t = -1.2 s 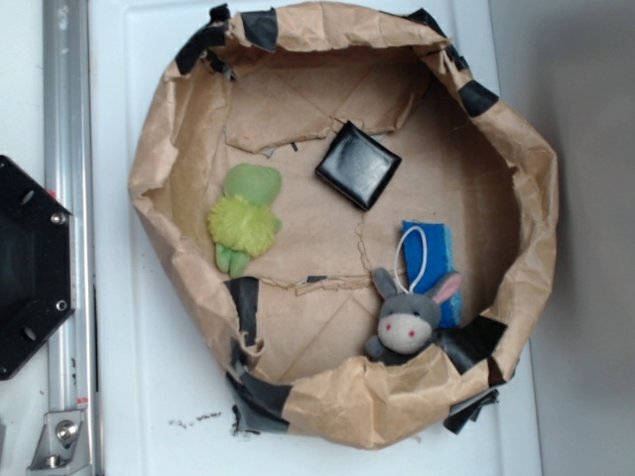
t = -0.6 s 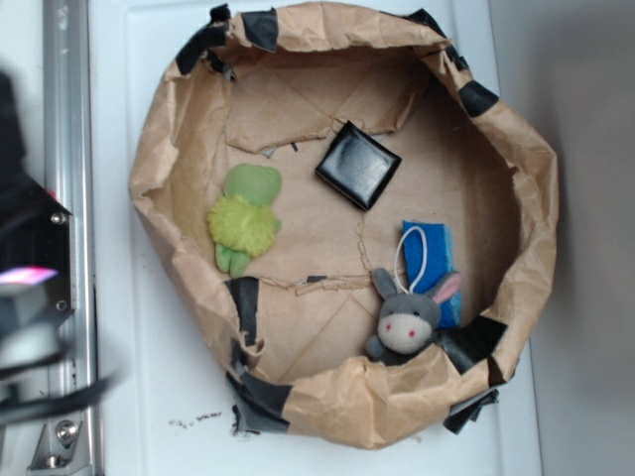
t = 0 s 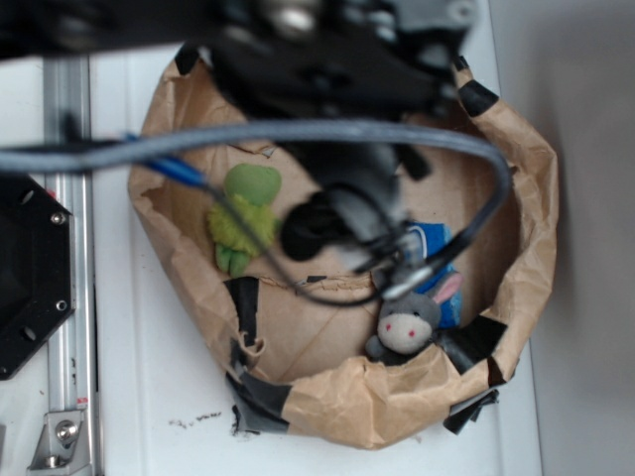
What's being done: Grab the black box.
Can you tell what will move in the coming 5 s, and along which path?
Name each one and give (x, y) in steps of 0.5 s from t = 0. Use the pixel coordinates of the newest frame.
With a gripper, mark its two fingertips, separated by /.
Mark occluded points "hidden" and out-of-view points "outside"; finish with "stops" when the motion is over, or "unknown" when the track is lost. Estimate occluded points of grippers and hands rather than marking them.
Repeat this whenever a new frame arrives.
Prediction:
black box: hidden (358, 166) (358, 166) hidden (358, 166) (358, 166) (358, 166) (382, 177) (394, 189) (346, 191) (304, 190)
robot gripper: (230, 103)/(362, 250) (254, 109)/(405, 243) (284, 135)/(407, 231) (313, 166)/(400, 245) (306, 127)/(381, 197) (314, 121)/(381, 184) (320, 125)/(383, 182) (354, 146)/(411, 193) (365, 162)/(422, 207) (315, 164)/(377, 215) (272, 163)/(338, 219)

